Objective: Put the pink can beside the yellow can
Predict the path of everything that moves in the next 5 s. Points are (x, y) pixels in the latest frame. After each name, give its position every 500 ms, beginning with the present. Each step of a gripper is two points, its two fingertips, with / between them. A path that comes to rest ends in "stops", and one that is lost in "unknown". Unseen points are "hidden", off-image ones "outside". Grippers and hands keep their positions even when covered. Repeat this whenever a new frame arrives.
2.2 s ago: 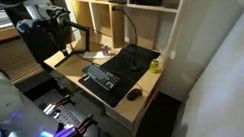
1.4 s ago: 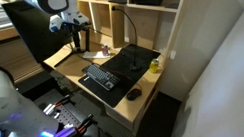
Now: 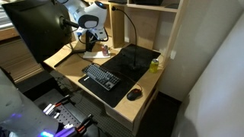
gripper: (91, 51)/(94, 44) (94, 47)/(98, 40) (94, 50)/(100, 45) (101, 50)/(108, 46) stops

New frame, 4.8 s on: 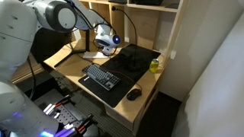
gripper: (100, 49)/(108, 46) (101, 49)/(108, 46) (103, 47)/(111, 44) (104, 43)/(112, 41) (103, 43)/(111, 41) (105, 43)/(112, 40) (103, 47)/(110, 44) (103, 46)/(110, 43) (101, 45)/(108, 42) (91, 41)/(97, 36) (93, 41)/(99, 37)

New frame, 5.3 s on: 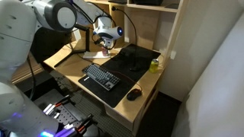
gripper: (95, 43)/(101, 39) (97, 45)/(103, 40) (98, 44)/(104, 40) (100, 48)/(106, 44) (100, 48)/(107, 45) (101, 49)/(107, 45) (101, 49)/(107, 45) (101, 49)/(107, 44) (101, 48)/(107, 44) (103, 48)/(109, 44) (101, 49)/(107, 45)

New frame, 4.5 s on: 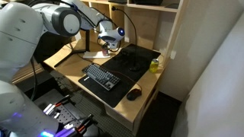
gripper: (103, 48)/(109, 44) (101, 49)/(107, 45) (101, 49)/(107, 45) (104, 48)/(110, 44) (109, 47)/(116, 43) (104, 51)/(110, 47) (103, 51)/(109, 47) (99, 51)/(105, 48) (101, 51)/(104, 49) stops

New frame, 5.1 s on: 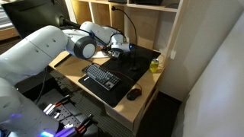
pink can: (105, 50) (108, 50) (108, 49) (106, 49) (107, 49) (99, 57) (98, 55) (103, 49) (111, 50) (123, 55) (142, 64)
flat white box: (98, 55) (100, 54) (102, 54) stops
gripper: (102, 51)/(104, 49) (107, 52)/(109, 50) (107, 51)/(110, 49) (100, 45)/(103, 43) (99, 46)/(102, 44) (92, 56)/(94, 54) (94, 57)/(96, 55) (99, 51)/(102, 49) (107, 53)/(111, 50) (119, 57)/(123, 56) (139, 64)/(144, 64)

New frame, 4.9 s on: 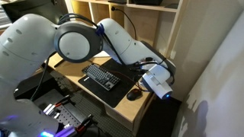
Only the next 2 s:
pink can: (141, 64) (146, 65) hidden hidden hidden
gripper: (136, 63)/(141, 63) (142, 67)/(147, 66) (144, 71)/(148, 71) (143, 73)/(148, 72) (142, 77)/(151, 74)

